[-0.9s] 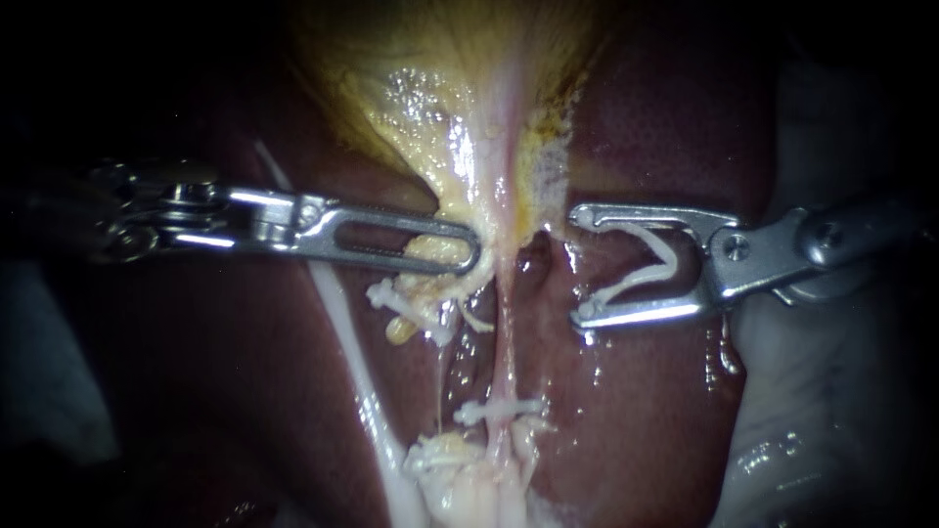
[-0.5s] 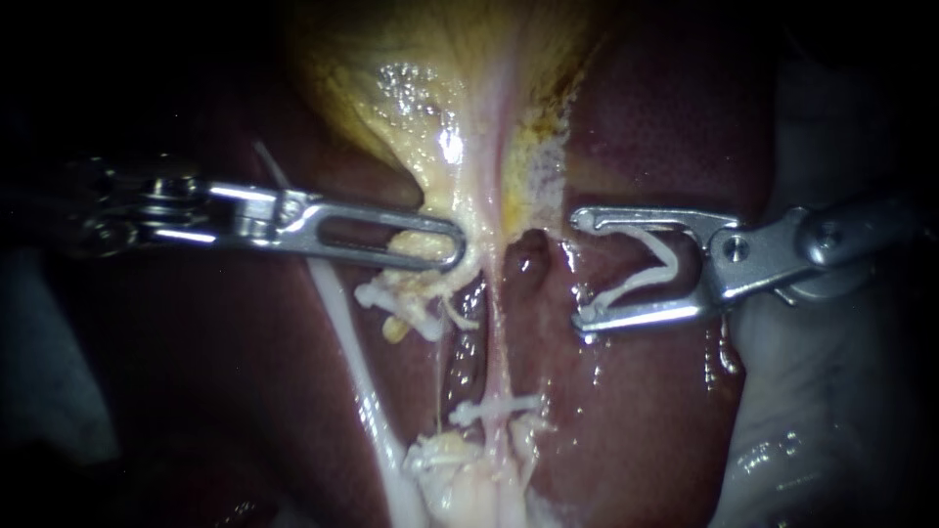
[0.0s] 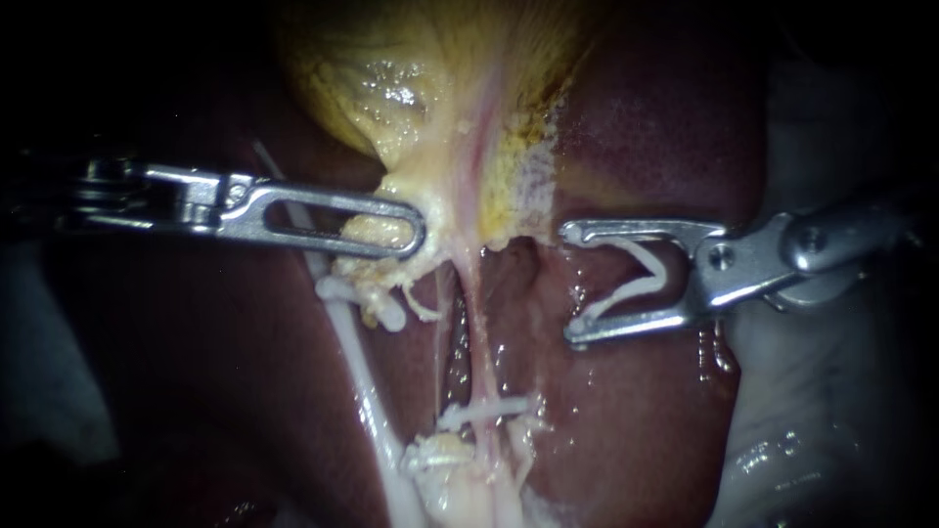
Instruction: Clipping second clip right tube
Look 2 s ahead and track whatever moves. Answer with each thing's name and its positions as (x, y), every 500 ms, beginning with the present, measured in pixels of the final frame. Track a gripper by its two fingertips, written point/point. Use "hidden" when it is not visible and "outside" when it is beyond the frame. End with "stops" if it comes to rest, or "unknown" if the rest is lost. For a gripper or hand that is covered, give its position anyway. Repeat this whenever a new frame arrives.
white surgical clip: (619, 283) (546, 358) (504, 387) (474, 400) (467, 393)
right gripper: (562, 232)/(566, 339) (499, 318)/(491, 405) (457, 355)/(454, 433) (424, 382)/(425, 433) (414, 390)/(417, 408)

